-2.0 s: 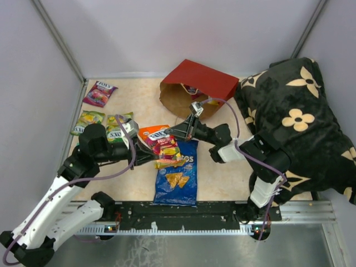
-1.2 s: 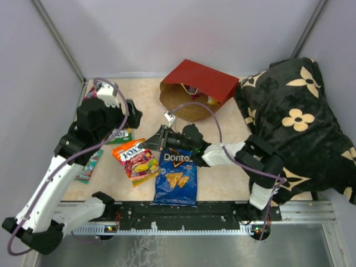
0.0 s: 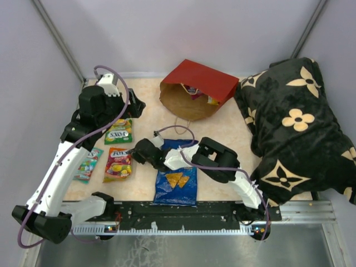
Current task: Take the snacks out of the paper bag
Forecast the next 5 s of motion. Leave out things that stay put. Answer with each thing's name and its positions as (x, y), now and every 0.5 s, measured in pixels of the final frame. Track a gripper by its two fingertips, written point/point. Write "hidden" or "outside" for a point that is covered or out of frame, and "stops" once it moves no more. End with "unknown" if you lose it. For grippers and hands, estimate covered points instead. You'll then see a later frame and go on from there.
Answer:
small yellow snack packet: (212, 100) (212, 100) (212, 100) (212, 100) (212, 100) (212, 100) hidden (209, 101) (209, 100) (210, 100) (206, 103)
robot's left gripper: (126, 104)/(144, 104) (123, 103)/(142, 102) (154, 119)/(167, 119) (190, 105)/(201, 111) (200, 103)/(206, 101) (209, 106)/(210, 95) (207, 109)/(211, 96) (204, 103)/(211, 91) (201, 99)/(210, 89) (205, 98)/(205, 98) (199, 102)/(199, 102)
robot's right gripper: (128, 153)/(128, 153) (130, 150)/(146, 156) (196, 121)/(212, 127) (215, 115)/(232, 121) (221, 118)/(239, 124) (227, 119)/(245, 126) (230, 121)/(248, 127) (230, 121)/(247, 128) (227, 121)/(245, 128) stops

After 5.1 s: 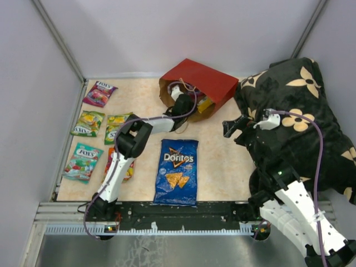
small yellow snack packet: (204, 104) (188, 106) (193, 126) (203, 148) (214, 164) (219, 164) (223, 160) stops
robot's left gripper: (195, 104)/(195, 104) (182, 103)/(182, 103) (174, 109)/(174, 109) (200, 150)/(200, 150) (211, 158)/(211, 158) (210, 157)/(210, 157) (214, 153)/(216, 152) (205, 144)/(215, 143) (181, 127)/(190, 122) (191, 113)/(194, 103) (196, 103)/(198, 92)
robot's right gripper: (225, 121)/(243, 127) (221, 121)/(238, 127) (221, 121)/(238, 127) (228, 122)/(246, 128) (235, 124)/(255, 130) (237, 124)/(256, 130) (238, 124)/(257, 130) (238, 124)/(259, 130) (237, 125)/(257, 131) (241, 126)/(261, 132) (242, 129)/(261, 135)

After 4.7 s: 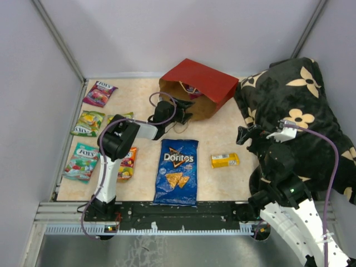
purple Fox's candy packet: (194, 91) (194, 91) (195, 91) (193, 91) (196, 92) (197, 95) (190, 103) (172, 107) (151, 103) (137, 82) (131, 90)
robot's left gripper: (191, 113)/(193, 102) (195, 98)/(197, 87) (181, 97)/(188, 87) (183, 91)/(190, 82) (192, 92)/(195, 88) (193, 95)/(193, 95) (183, 98)/(183, 98) (170, 96)/(170, 96) (144, 95)/(144, 95) (133, 73)/(133, 73) (125, 88)/(125, 88)
robot's right gripper: (241, 126)/(261, 133) (243, 131)/(263, 138) (242, 132)/(261, 139) (243, 133)/(262, 140) (243, 133)/(262, 140) (243, 134)/(262, 140) (232, 133)/(252, 138) (228, 131)/(247, 136) (225, 130)/(243, 135) (222, 133)/(241, 137) (219, 137)/(237, 140)

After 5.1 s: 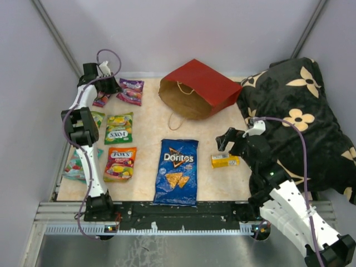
purple Fox's candy packet: (130, 92) (131, 92) (131, 93) (129, 94) (127, 97) stops
robot's left gripper: (122, 91)/(122, 91) (109, 94)/(121, 94) (129, 87)/(140, 88) (125, 96)/(136, 95) (122, 98)/(135, 99) (119, 96)/(132, 97) (105, 92)/(119, 90) (95, 85)/(110, 85) (93, 91)/(108, 92) (90, 95)/(105, 93) (88, 97)/(103, 93)
robot's right gripper: (218, 137)/(236, 140) (216, 137)/(234, 140) (218, 138)/(236, 141) (217, 139)/(235, 142) (217, 139)/(235, 142) (217, 139)/(235, 142) (216, 139)/(235, 142) (214, 143)/(232, 145) stops

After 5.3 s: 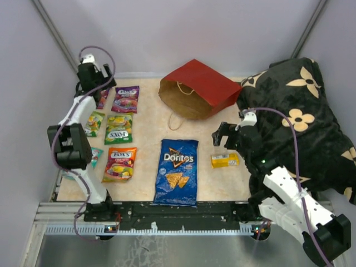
red paper bag: (199, 90) (199, 90) (199, 90) (198, 91) (198, 92) (199, 98) (201, 101) (203, 101) (207, 103) (212, 108) (215, 112)
robot's left gripper: (97, 84)/(113, 79) (156, 102)/(169, 104) (172, 106)/(181, 107) (191, 98)/(200, 97) (198, 98)/(207, 90) (201, 101)/(211, 92) (205, 106)/(205, 106) (200, 88)/(200, 88) (202, 109)/(215, 106) (218, 109)/(226, 104) (216, 113)/(216, 113)
robot's right gripper: (213, 133)/(232, 135) (191, 104)/(211, 96) (180, 97)/(190, 89) (185, 83)/(185, 83) (184, 83)/(184, 83) (185, 82)/(185, 81) (194, 86)/(194, 86) (207, 81)/(208, 81) (205, 86)/(205, 86) (190, 93)/(191, 93) (189, 91)/(190, 91)

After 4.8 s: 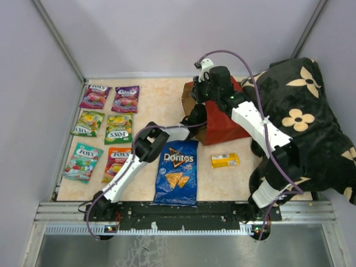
red paper bag: (215, 111) (214, 113) (214, 114) (214, 113) (214, 113) (205, 111) (200, 106) (196, 101) stops
robot's left gripper: (226, 114)/(226, 114) (190, 99)/(190, 99) (184, 94)/(184, 94) (183, 98)/(183, 98) (186, 99)/(186, 99) (186, 102)/(186, 102) (184, 106)/(185, 105) (193, 116)/(196, 110) (201, 114)/(204, 107) (209, 113)/(211, 110) (200, 116)/(200, 116)
robot's right gripper: (189, 94)/(191, 94) (188, 93)/(189, 93) (209, 118)/(230, 117) (248, 125)/(258, 136) (247, 123)/(250, 130) (238, 114)/(240, 116) (231, 103)/(232, 104) (230, 102)/(232, 104) (230, 102)/(232, 103) (227, 103)/(228, 104) (227, 102)/(228, 103)

